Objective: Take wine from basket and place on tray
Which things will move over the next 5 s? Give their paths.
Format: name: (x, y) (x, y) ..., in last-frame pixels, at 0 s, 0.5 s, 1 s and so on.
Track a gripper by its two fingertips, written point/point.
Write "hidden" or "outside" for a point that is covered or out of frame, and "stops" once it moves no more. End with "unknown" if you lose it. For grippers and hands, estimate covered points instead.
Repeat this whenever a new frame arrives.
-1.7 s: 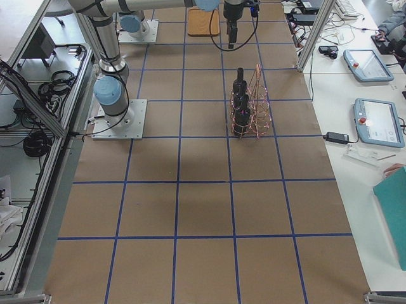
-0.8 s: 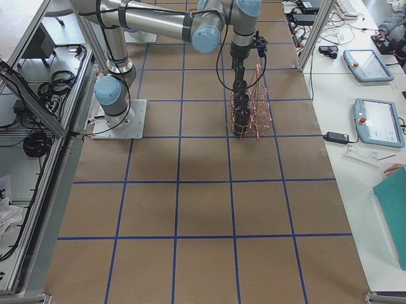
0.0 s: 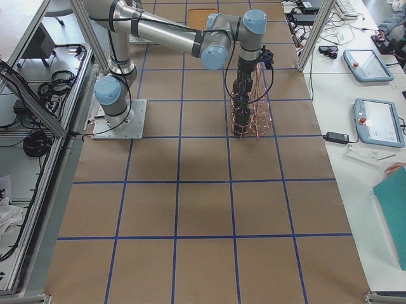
dark wine bottle: (241, 104) (241, 104) (241, 104) (241, 104) (241, 104) (241, 104) (228, 84) (216, 64) (203, 43) (202, 40) (199, 43)
right gripper: (242, 91)/(242, 84) (243, 91)/(243, 85) (243, 91)/(243, 86) (243, 92)/(243, 86) (243, 91)/(243, 87) (243, 91)/(243, 87) (230, 68)/(230, 65) (216, 45)/(216, 42) (202, 23)/(202, 20) (201, 20)/(201, 17) (199, 24)/(199, 21)

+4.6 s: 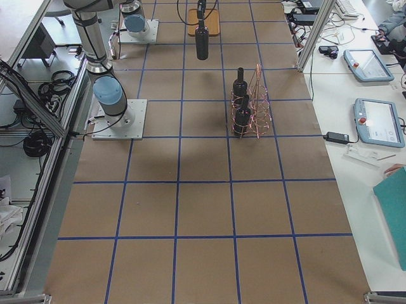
dark wine bottle: (202, 40) (198, 44) (195, 48) stops
right gripper: (201, 20)/(201, 17) (198, 25)/(198, 22) (195, 29)/(195, 26) (197, 34)/(197, 31) (205, 40)/(205, 36) (213, 46)/(213, 41) (217, 49)/(217, 44) (219, 49)/(219, 45) stops

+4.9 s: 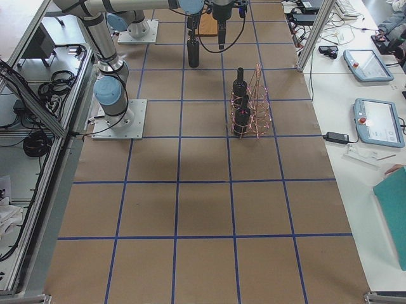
dark wine bottle: (193, 50) (194, 48) (195, 47) (200, 34) (206, 17) (210, 6) (208, 9) (206, 11) stops

